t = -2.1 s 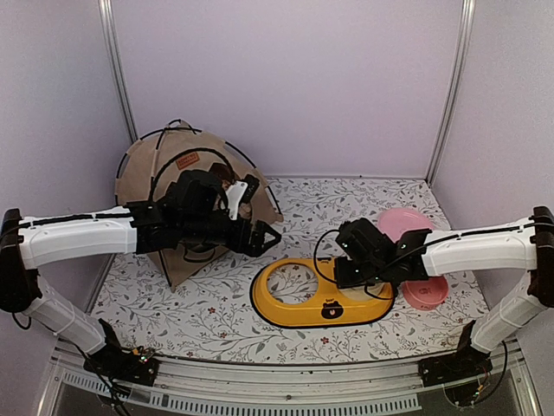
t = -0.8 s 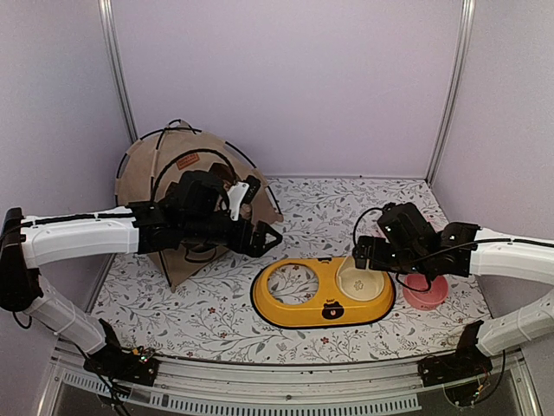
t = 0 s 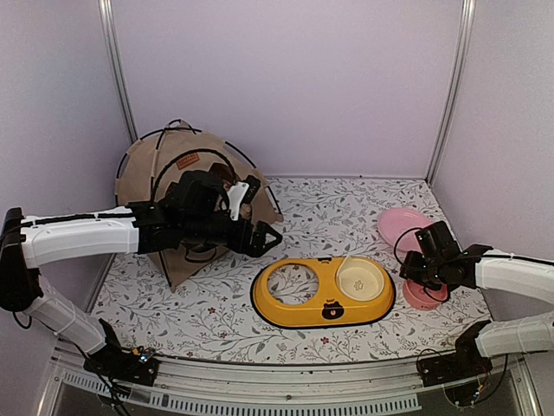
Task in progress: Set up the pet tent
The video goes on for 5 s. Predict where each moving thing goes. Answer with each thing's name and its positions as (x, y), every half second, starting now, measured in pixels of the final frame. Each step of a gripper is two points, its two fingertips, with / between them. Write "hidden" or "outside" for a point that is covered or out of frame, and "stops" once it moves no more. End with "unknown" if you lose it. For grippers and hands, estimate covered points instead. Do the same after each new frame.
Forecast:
pink pet bowl: (425, 291) (428, 285) (423, 273) (393, 256) (344, 257) (300, 268) (297, 279) (296, 282) stops
robot's left gripper: (253, 229)/(280, 239) (252, 228)/(280, 238) (252, 228)/(280, 238) (248, 228)/(276, 238) (218, 221)/(247, 224) (201, 217)/(229, 216) (202, 218)/(229, 216) (203, 218)/(230, 216) stops
robot's right gripper: (403, 266)/(421, 274) (406, 272)/(409, 273) (405, 257)/(407, 258) (376, 238)/(379, 238) (309, 242)/(313, 242) (270, 264)/(273, 263) (269, 276)/(271, 274) (269, 284)/(272, 282) (271, 291)/(274, 289) (265, 294)/(281, 285) (256, 285)/(286, 269)

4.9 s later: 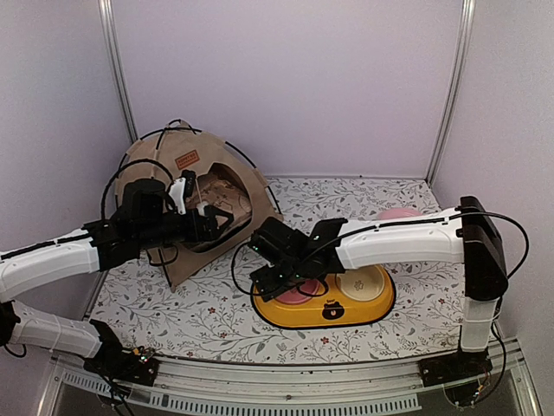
robot's left gripper: (206, 220)/(232, 217) (202, 214)/(228, 212) (148, 203)/(176, 194) (115, 209)/(144, 194) (108, 234)/(133, 216) (110, 240)/(135, 224) (103, 232)/(130, 219) (100, 237)/(128, 225) (105, 227)/(134, 219) (118, 210)/(148, 207) (120, 213)/(150, 211)
robot's right gripper: (258, 288)/(284, 274) (271, 267)/(305, 252) (342, 224)/(374, 223) (396, 204)/(425, 210) (410, 198)/(439, 204) (426, 212)/(455, 218) (423, 215)/(452, 217) stops

